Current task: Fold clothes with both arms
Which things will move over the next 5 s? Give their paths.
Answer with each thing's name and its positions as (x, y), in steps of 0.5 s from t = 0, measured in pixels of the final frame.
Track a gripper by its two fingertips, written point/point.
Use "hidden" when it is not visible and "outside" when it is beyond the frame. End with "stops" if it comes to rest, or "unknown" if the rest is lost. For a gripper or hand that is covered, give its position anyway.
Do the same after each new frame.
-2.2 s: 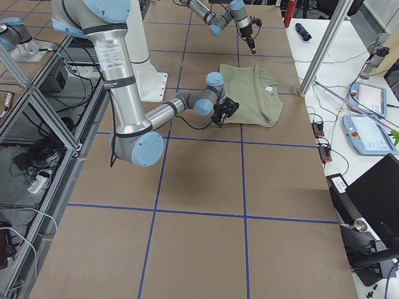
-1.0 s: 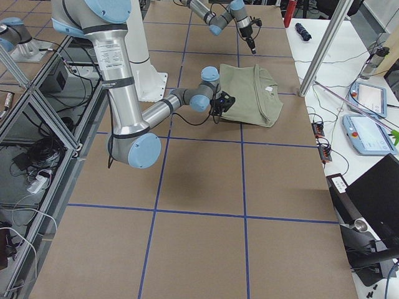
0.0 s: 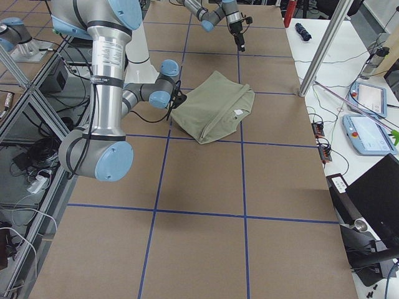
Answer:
olive green shirt: (214, 107) (206, 108) (199, 109) (193, 110) (193, 110) (193, 110) (197, 108) (202, 105) (217, 100) (227, 97) (229, 97)
robot's left gripper: (241, 52)/(244, 53) (220, 63)/(222, 63) (208, 68)/(211, 68) (202, 72)/(206, 75) (202, 74)/(206, 77) (203, 76)/(206, 79) (207, 76)/(207, 77) (225, 70)/(225, 71) (251, 71)/(252, 71) (264, 75)/(264, 75) (268, 75)/(268, 75)
robot's right gripper: (167, 107)/(166, 107) (143, 104)/(141, 105) (154, 99)/(145, 106) (193, 94)/(181, 104) (200, 95)/(188, 106) (200, 95)/(189, 106) (201, 94)/(189, 105) (202, 95)/(190, 106) (204, 95)/(192, 106) (207, 95)/(196, 106) (209, 93)/(198, 104)

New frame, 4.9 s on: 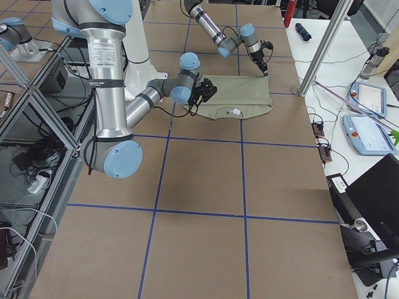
robot's left gripper: (266, 76)/(266, 76) (264, 65)/(267, 66) (247, 52)/(249, 53) (241, 46)/(243, 46) stops
robot's right gripper: (208, 94)/(197, 105) (211, 90)/(200, 102) (206, 85)/(198, 96) (200, 85)/(196, 96) (194, 93)/(194, 102) (192, 98)/(194, 106) (192, 100)/(194, 108) (195, 107)/(198, 114) (194, 109)/(197, 117) (209, 96)/(212, 103) (217, 96)/(221, 104)

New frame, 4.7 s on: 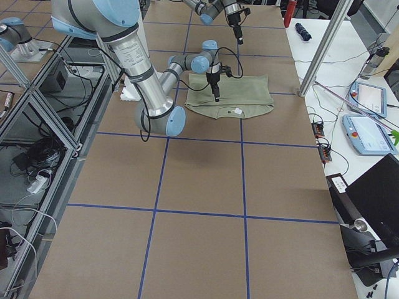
robot's right gripper: (214, 95)/(217, 102) (219, 99)/(223, 106) (219, 98)/(223, 106) (217, 102)/(221, 109) (219, 112)/(223, 120) (221, 107)/(226, 115) (230, 95)/(233, 103) (237, 94)/(239, 103) (243, 96)/(245, 104) (251, 97)/(253, 105) (253, 101)/(256, 108)

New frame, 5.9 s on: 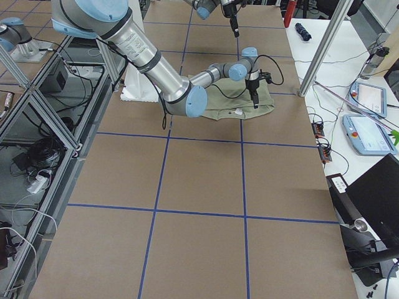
robot's right gripper: (252, 101)/(256, 108) (252, 103)/(256, 111) (256, 109)/(261, 118) (255, 100)/(258, 110) (240, 94)/(238, 105) (218, 92)/(213, 103) (201, 96)/(193, 106) (196, 101)/(188, 110) (194, 105)/(188, 110) stops

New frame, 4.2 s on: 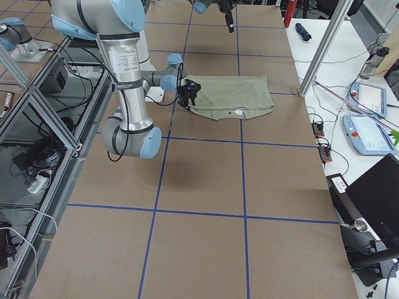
robot's left gripper: (231, 34)/(232, 33) (232, 33)/(233, 32) (232, 33)/(233, 32) (232, 32)/(233, 31) (226, 37)/(230, 35) (208, 52)/(213, 51) (188, 65)/(193, 67) (185, 71)/(189, 74) (185, 74)/(189, 77) (185, 76)/(188, 78) (185, 77)/(187, 78)
robot's right gripper: (194, 105)/(188, 111) (194, 107)/(189, 111) (192, 108)/(190, 110) (191, 107)/(191, 107) (189, 105)/(189, 105) (185, 104)/(185, 104) stops

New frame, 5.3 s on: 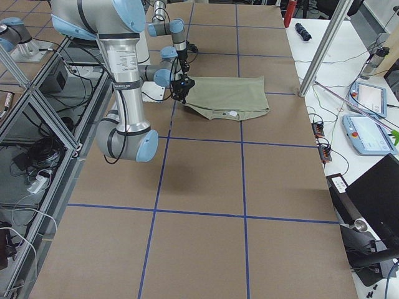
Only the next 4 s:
olive green shirt: (226, 97) (222, 96) (217, 95) (213, 95) (216, 95) (220, 96) (224, 97) stops
robot's left gripper: (186, 78)/(186, 78) (183, 73)/(184, 73) (175, 69)/(175, 69) (173, 64)/(174, 64) (191, 57)/(191, 57) (213, 55)/(213, 55) (227, 62)/(227, 62) (236, 66)/(237, 66) (240, 68)/(240, 68)
robot's right gripper: (184, 103)/(184, 104) (180, 100)/(180, 100) (173, 96)/(172, 96) (171, 92)/(171, 92) (185, 88)/(185, 89) (205, 93)/(205, 93) (224, 98)/(224, 98) (235, 101)/(235, 102) (239, 104)/(239, 104)

